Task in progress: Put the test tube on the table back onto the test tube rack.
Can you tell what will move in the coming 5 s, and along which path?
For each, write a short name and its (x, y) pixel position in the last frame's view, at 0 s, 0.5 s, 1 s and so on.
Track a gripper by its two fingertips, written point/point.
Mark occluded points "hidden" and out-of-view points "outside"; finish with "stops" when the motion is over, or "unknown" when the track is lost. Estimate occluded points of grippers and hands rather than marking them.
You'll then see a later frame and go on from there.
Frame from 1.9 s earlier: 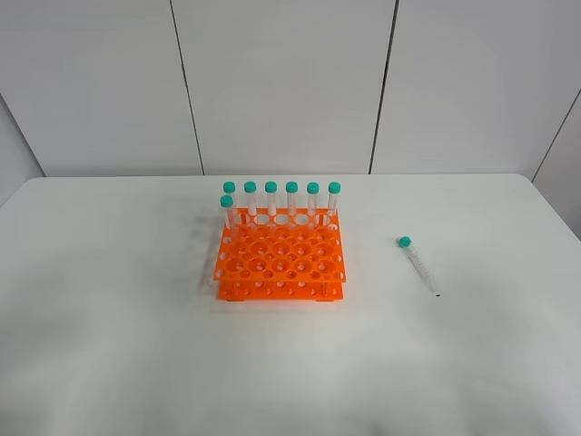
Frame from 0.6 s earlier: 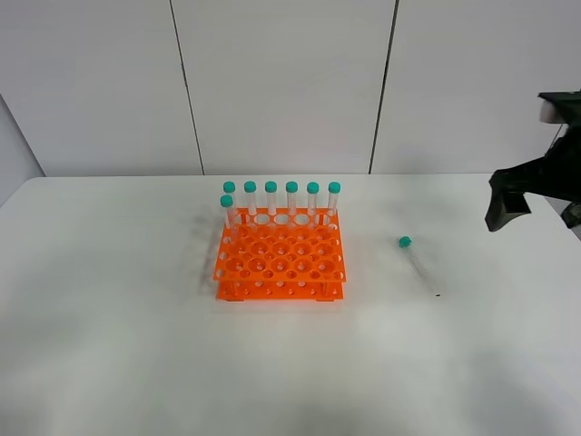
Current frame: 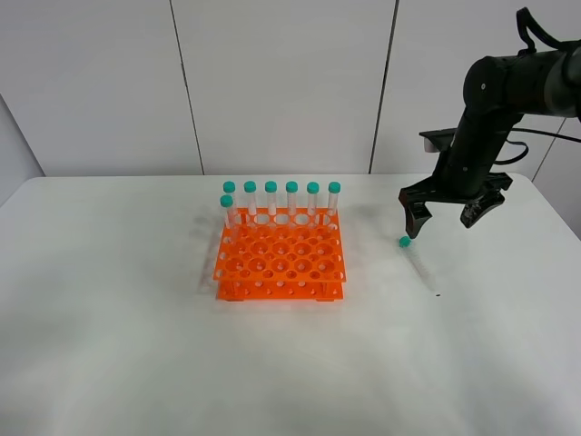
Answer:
clear test tube with teal cap: (418, 264) (418, 264) (418, 264) (418, 264) (418, 264) (418, 264) (418, 264) (423, 250) (444, 224) (480, 234) (406, 198)
right gripper: (412, 238)/(468, 227) (418, 232)/(474, 226) (411, 243)/(466, 234) (403, 256)/(455, 245) (398, 268)/(448, 259) (397, 273)/(447, 265) (403, 283)/(448, 274) (422, 267)/(434, 264) (441, 245)/(452, 239) (478, 258)/(485, 245) (407, 227)/(418, 215)

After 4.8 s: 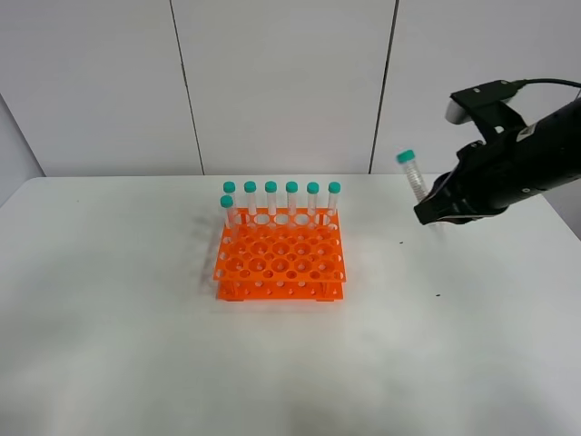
clear test tube with teal cap: (421, 191) (374, 212) (328, 233) (327, 222) (328, 221) (328, 222) (328, 223) (328, 224) (328, 227) stops
left gripper: outside outside outside (112, 174)/(98, 174) (241, 167)/(221, 170) (286, 172)/(261, 174) (331, 178)/(301, 179) (347, 181)/(314, 182) (349, 183)/(317, 183) (342, 184)/(319, 184) (334, 184)/(321, 184)
right gripper: (421, 220)/(432, 209) (376, 242)/(387, 228) (331, 263)/(341, 247) (330, 250)/(340, 235) (330, 249)/(340, 233) (329, 250)/(340, 234) (329, 251)/(340, 235) (329, 252)/(340, 235) (328, 254)/(339, 238) stops

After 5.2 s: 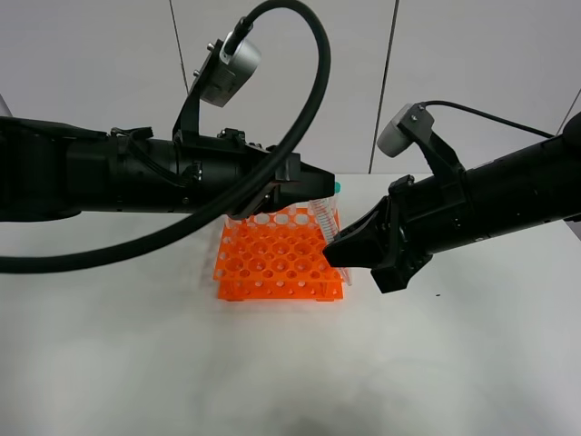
clear test tube with teal cap: (326, 229) (331, 229) (331, 230) (331, 230) (331, 230) (331, 230) (331, 230) (331, 230) (331, 230) (329, 224) (308, 181)
left gripper: (333, 184)/(321, 184) (336, 185)/(325, 185) (337, 185)/(325, 185) (337, 185)/(325, 185) (337, 185)/(325, 185) (337, 185)/(325, 185) (337, 185)/(325, 185) (337, 185)/(325, 185) (337, 185)/(325, 185) (333, 178)/(321, 178) (310, 126)/(298, 129)
right gripper: (327, 256)/(339, 240) (313, 265)/(344, 219) (353, 218)/(391, 175) (413, 208)/(439, 167) (449, 213)/(509, 196) (481, 238)/(553, 228) (504, 266)/(579, 254) outside outside outside outside

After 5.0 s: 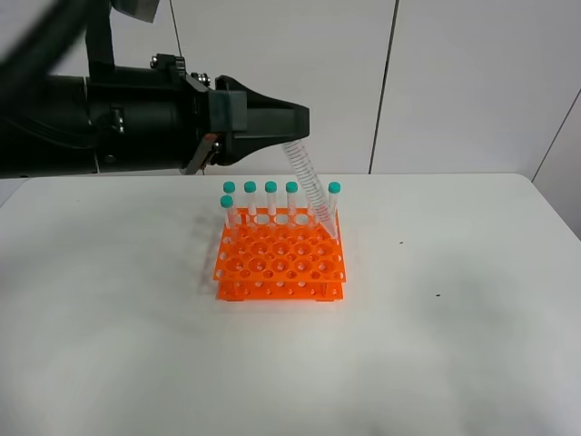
clear test tube with teal cap: (307, 178) (234, 178) (247, 209) (259, 187) (243, 198) (248, 208) (250, 216) (251, 222) stops
left gripper: (308, 122)/(296, 125) (242, 139)/(229, 138) (261, 170)/(247, 169) (273, 150)/(259, 149) (257, 161)/(242, 161) (259, 172)/(244, 171) (260, 183)/(245, 182) (261, 195)/(246, 194) (261, 201)/(246, 200) stops

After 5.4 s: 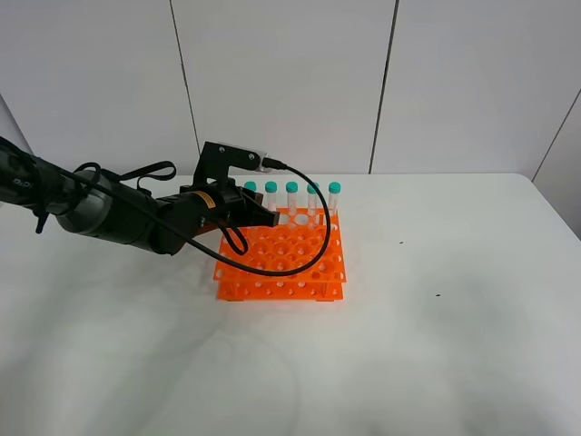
left gripper: (261, 200)/(246, 199) (261, 202)/(246, 201) (264, 200)/(241, 199) (235, 208)/(207, 205) (206, 215)/(172, 211) (177, 223)/(138, 218) (120, 236)/(74, 235) (41, 326)/(20, 328) outside outside outside

